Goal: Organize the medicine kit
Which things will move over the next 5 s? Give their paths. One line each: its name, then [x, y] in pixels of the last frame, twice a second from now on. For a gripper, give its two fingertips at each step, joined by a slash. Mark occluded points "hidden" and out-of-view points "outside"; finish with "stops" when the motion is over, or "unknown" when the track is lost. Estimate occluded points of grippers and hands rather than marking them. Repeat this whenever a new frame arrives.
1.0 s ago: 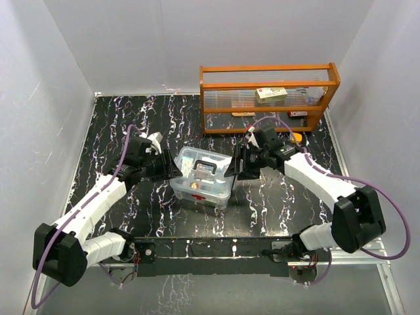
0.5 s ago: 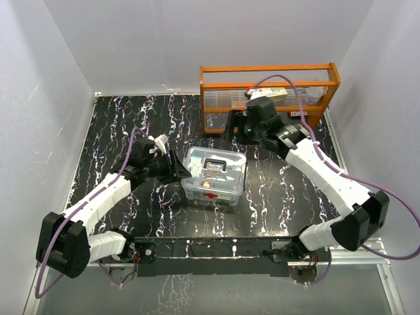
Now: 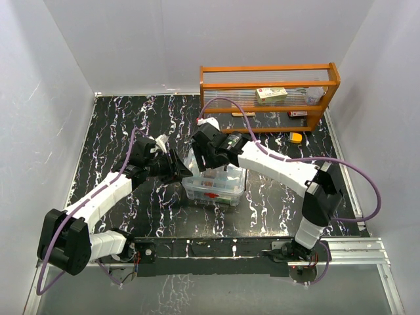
robot's left gripper: [184, 179]/[191, 175] [181, 179]/[191, 174] [182, 175]/[189, 172] [181, 175]/[189, 171] [167, 174]/[182, 162] [178, 176]/[188, 164] [186, 177]/[190, 162] [185, 175]/[191, 165] [184, 179]/[191, 170] [184, 179]/[189, 175] [186, 179]/[192, 178]
robot's right gripper: [203, 166]/[221, 160] [203, 169]/[221, 162] [198, 161]/[217, 153] [195, 166]/[206, 160] stops

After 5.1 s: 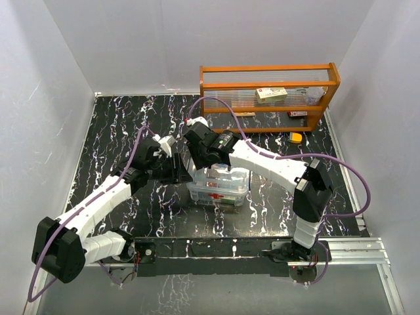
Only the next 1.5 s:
robot's left gripper: [184, 180]/[192, 179] [168, 166]/[189, 164] [144, 154]/[168, 156] [105, 143]/[133, 142]
robot's right gripper: [198, 166]/[207, 162] [196, 158]/[211, 155] [258, 146]/[281, 150] [301, 138]/[333, 146]

